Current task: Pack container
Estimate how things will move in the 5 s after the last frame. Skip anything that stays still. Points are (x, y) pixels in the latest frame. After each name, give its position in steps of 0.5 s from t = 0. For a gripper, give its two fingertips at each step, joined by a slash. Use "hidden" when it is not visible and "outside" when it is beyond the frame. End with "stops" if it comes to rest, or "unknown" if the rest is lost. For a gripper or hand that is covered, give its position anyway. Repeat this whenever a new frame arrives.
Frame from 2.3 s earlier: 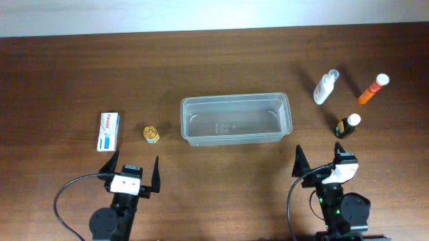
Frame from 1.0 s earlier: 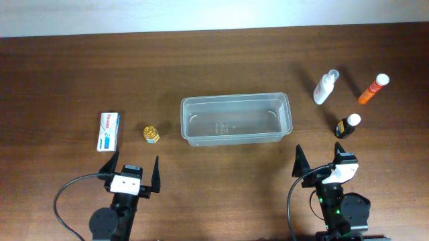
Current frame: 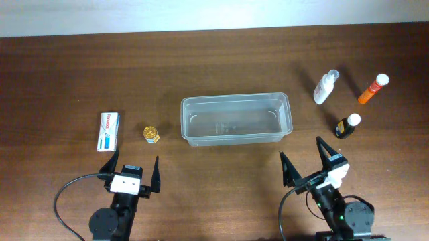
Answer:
robot's right gripper: (283, 154)/(313, 140) (308, 129)/(349, 116) (318, 79)/(359, 71) (319, 69)/(355, 65) (319, 79)/(351, 79) (313, 84)/(342, 84) (312, 86)/(337, 86) (313, 80)/(336, 80) (316, 80)/(332, 80) (319, 81)/(330, 81) (319, 83)/(329, 83)

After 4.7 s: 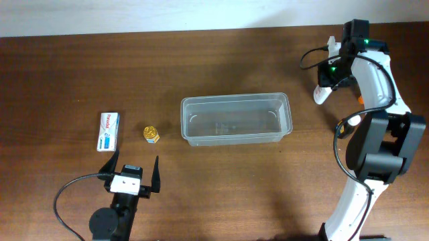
white spray bottle: (325, 88) (325, 88) (326, 86) (318, 77) (291, 74) stops
robot's right gripper: (319, 83)/(329, 83) (320, 83)/(328, 83) (321, 84)/(327, 84) (321, 63)/(330, 64) (319, 47)/(329, 47) (357, 59)/(372, 62) (369, 80)/(383, 87) (354, 92)/(371, 101) (347, 110)/(370, 118) (341, 118)/(375, 127) (341, 119)/(375, 121)

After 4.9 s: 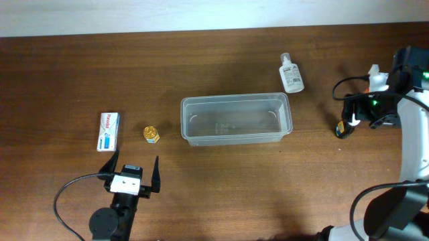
small dark bottle with white cap: (347, 126) (347, 126) (347, 126) (347, 126) (347, 126) (347, 126) (347, 126) (347, 126) (347, 126) (347, 126) (349, 108)
robot's right gripper: (342, 116)/(376, 120) (334, 125)/(365, 125) (329, 127)/(359, 127) (328, 124)/(357, 124) (327, 127)/(356, 127) (329, 129)/(356, 130) (332, 128)/(354, 128) (335, 126)/(352, 127) (339, 126)/(348, 127) (341, 126)/(347, 126) (347, 108)/(352, 109)

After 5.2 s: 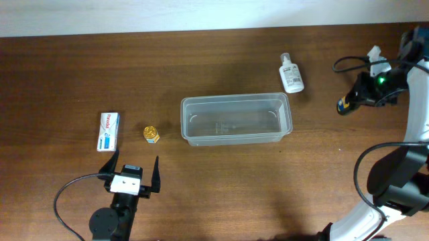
small dark bottle with white cap: (349, 102) (297, 92) (289, 97) (283, 104) (278, 110) (276, 113) (274, 112) (271, 113) stops
robot's right gripper: (346, 99)/(351, 100) (294, 90)/(299, 89) (276, 94)/(281, 93) (275, 103)/(281, 102) (273, 108)/(278, 108) (271, 112)/(277, 112) (270, 111)/(276, 111) (267, 114)/(273, 114) (266, 113)/(273, 112) (265, 113)/(276, 112) (264, 109)/(275, 108)

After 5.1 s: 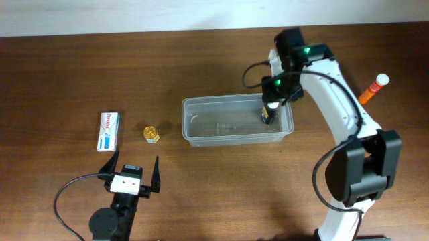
orange tube with white cap: (373, 89) (373, 89) (373, 89) (373, 89) (373, 89) (373, 89) (373, 89) (373, 89) (373, 89) (370, 81) (371, 64)
robot's right gripper: (264, 100)/(275, 100) (282, 59)/(304, 57) (362, 59)/(394, 68) (366, 66)/(392, 76) (373, 70)/(398, 82) (369, 73)/(390, 84) (370, 76)/(384, 83) (372, 77)/(382, 82) (373, 78)/(380, 82) (367, 78)/(373, 82) (378, 49)/(385, 53)

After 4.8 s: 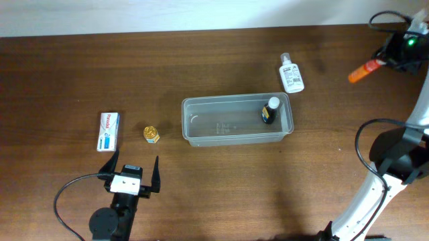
orange tube with white cap: (368, 69) (375, 56) (325, 85) (296, 100) (291, 107) (288, 107) (285, 111) (283, 117) (282, 118) stops
robot's right gripper: (373, 56)/(379, 60) (382, 38)/(390, 42) (326, 61)/(337, 61) (290, 92)/(299, 92) (287, 96)/(296, 96) (284, 99)/(293, 99) (281, 103)/(289, 103) (278, 112)/(286, 111) (278, 112)/(285, 112) (277, 112)/(285, 111) (275, 115)/(283, 114)

